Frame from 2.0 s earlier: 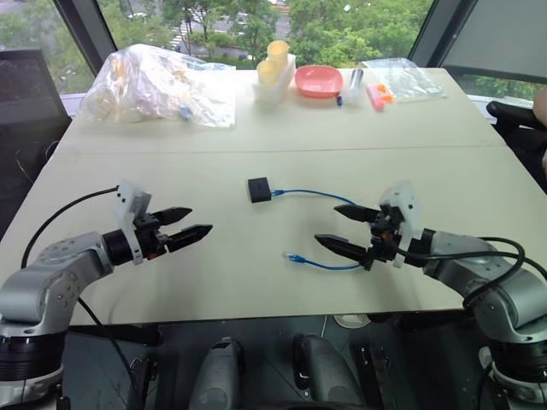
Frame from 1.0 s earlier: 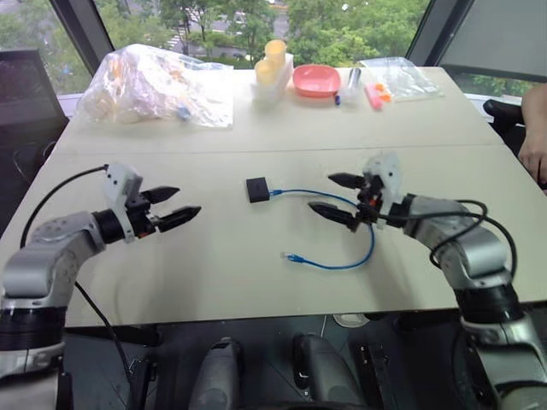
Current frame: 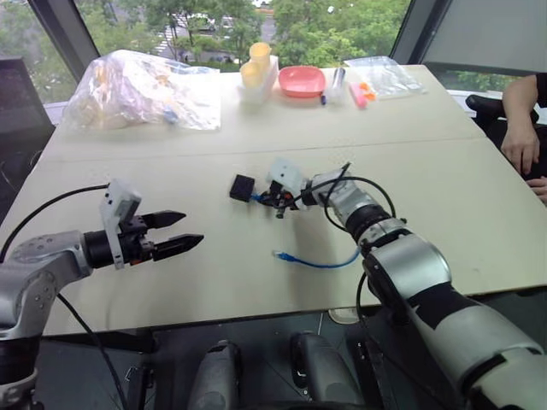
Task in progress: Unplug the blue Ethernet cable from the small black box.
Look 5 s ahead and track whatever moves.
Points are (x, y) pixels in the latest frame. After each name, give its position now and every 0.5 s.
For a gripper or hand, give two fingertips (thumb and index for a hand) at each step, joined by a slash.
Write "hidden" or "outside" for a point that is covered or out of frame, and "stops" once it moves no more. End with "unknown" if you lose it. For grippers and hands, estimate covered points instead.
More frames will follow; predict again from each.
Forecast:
small black box: (242, 188) (265, 139) (237, 129) (228, 126) (212, 118) (224, 118) (230, 125) (232, 132) (232, 130) (230, 126) (226, 127)
blue Ethernet cable: (321, 231) (326, 210) (316, 202) (310, 198) (300, 187) (313, 187) (318, 190) (320, 195) (322, 191) (320, 190) (313, 193)
left gripper: (186, 214)/(204, 236) (174, 150)/(193, 162) (232, 120)/(243, 126) (239, 125)/(244, 122) (224, 115)/(229, 110) (238, 115)/(241, 109) (244, 120)/(247, 115) (246, 127)/(250, 122) (245, 126)/(250, 120) (243, 122)/(247, 117) (240, 124)/(244, 118)
right gripper: (257, 196)/(256, 200) (283, 149)/(283, 152) (260, 138)/(259, 142) (261, 136)/(255, 141) (269, 134)/(249, 137) (260, 139)/(253, 134) (253, 139)/(249, 129) (256, 138)/(254, 131) (256, 135)/(254, 129) (254, 132)/(251, 126) (252, 138)/(248, 130)
human hand: (503, 152)/(518, 173) (513, 156)/(529, 178) (512, 155)/(527, 176) (511, 156)/(527, 177) (511, 157)/(527, 178) (510, 156)/(526, 177) (491, 128)/(481, 119) (473, 113)/(467, 106) (480, 123)/(473, 114) (480, 69)/(473, 64) (492, 4)/(484, 3)

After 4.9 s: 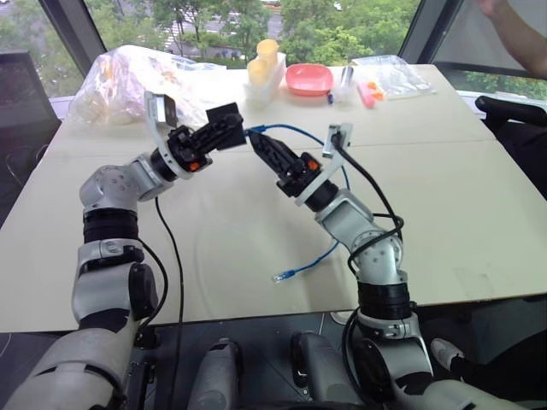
small black box: (226, 126) (230, 129) (230, 129) (229, 131) (190, 118) (217, 123) (231, 126) (232, 132) (235, 134) (223, 134) (212, 133)
blue Ethernet cable: (313, 193) (315, 195) (320, 195) (320, 196) (291, 175) (302, 179) (313, 182) (315, 185) (315, 185) (335, 194) (355, 202)
left gripper: (239, 123)/(243, 118) (244, 126)/(247, 120) (244, 126)/(247, 120) (243, 126)/(247, 121) (203, 114)/(206, 108) (231, 119)/(234, 114) (245, 123)/(249, 118) (246, 128)/(250, 123) (249, 131)/(253, 126) (236, 130)/(240, 125) (222, 129)/(227, 124)
right gripper: (252, 138)/(248, 130) (252, 139)/(246, 128) (254, 136)/(250, 130) (254, 137)/(252, 132) (322, 120)/(320, 115) (253, 147)/(249, 140) (255, 143)/(251, 134) (256, 141)/(253, 132) (256, 141)/(253, 134) (290, 140)/(288, 134) (325, 139)/(324, 133)
human hand: (487, 4)/(480, 3) (510, 3)/(501, 5) (510, 6)/(499, 12) (466, 50)/(456, 59) (459, 81)/(452, 80) (458, 61)/(449, 67) (515, 9)/(502, 20) (492, 26)/(481, 36) (462, 56)/(452, 62) (461, 66)/(452, 69) (460, 77)/(452, 76)

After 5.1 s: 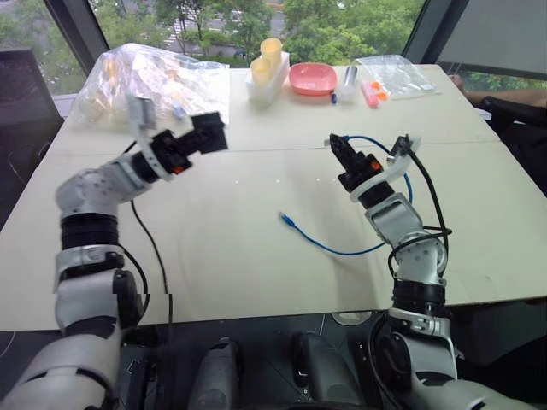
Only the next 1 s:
small black box: (209, 133) (247, 161) (265, 178)
blue Ethernet cable: (359, 203) (355, 218) (348, 229)
left gripper: (220, 129)/(224, 124) (253, 155)/(265, 159) (266, 167)/(286, 180)
right gripper: (332, 139)/(331, 133) (337, 173)/(325, 170) (341, 196)/(316, 198)

